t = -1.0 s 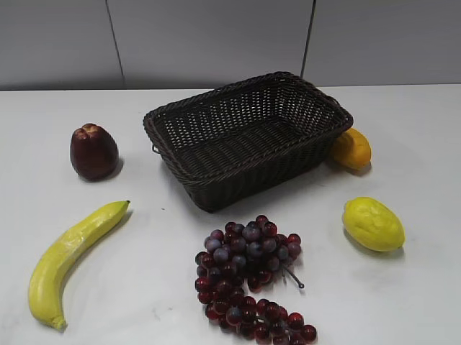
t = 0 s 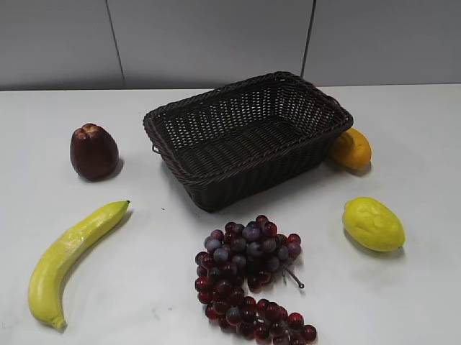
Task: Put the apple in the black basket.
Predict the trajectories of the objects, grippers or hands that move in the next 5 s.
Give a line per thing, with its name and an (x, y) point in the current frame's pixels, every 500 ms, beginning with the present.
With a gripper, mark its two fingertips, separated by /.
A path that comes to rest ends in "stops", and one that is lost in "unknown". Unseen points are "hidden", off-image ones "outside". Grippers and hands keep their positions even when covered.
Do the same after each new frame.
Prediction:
dark red apple: (94, 152) (94, 152) (94, 152) (94, 152) (94, 152) (94, 152) (94, 152) (91, 152) (82, 145) (82, 92) (165, 22)
robot's left gripper: outside outside outside outside (43, 67)/(80, 82) (79, 111)/(109, 127) (84, 130)/(112, 146) (83, 137)/(109, 152) (74, 134)/(98, 150) (57, 76)/(85, 93) outside/(173, 9)

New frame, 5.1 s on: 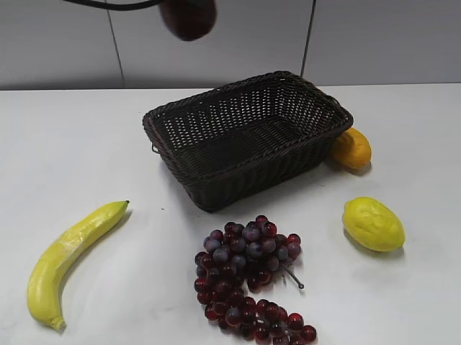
dark red apple: (188, 11) (252, 79) (255, 128) (252, 135) stops
robot's left gripper: outside/(201, 1) (249, 53)/(273, 73) (247, 119)/(267, 137) (239, 119)/(266, 144) (221, 66)/(252, 93) (107, 77)/(139, 95) (9, 85)/(47, 96) outside outside outside outside

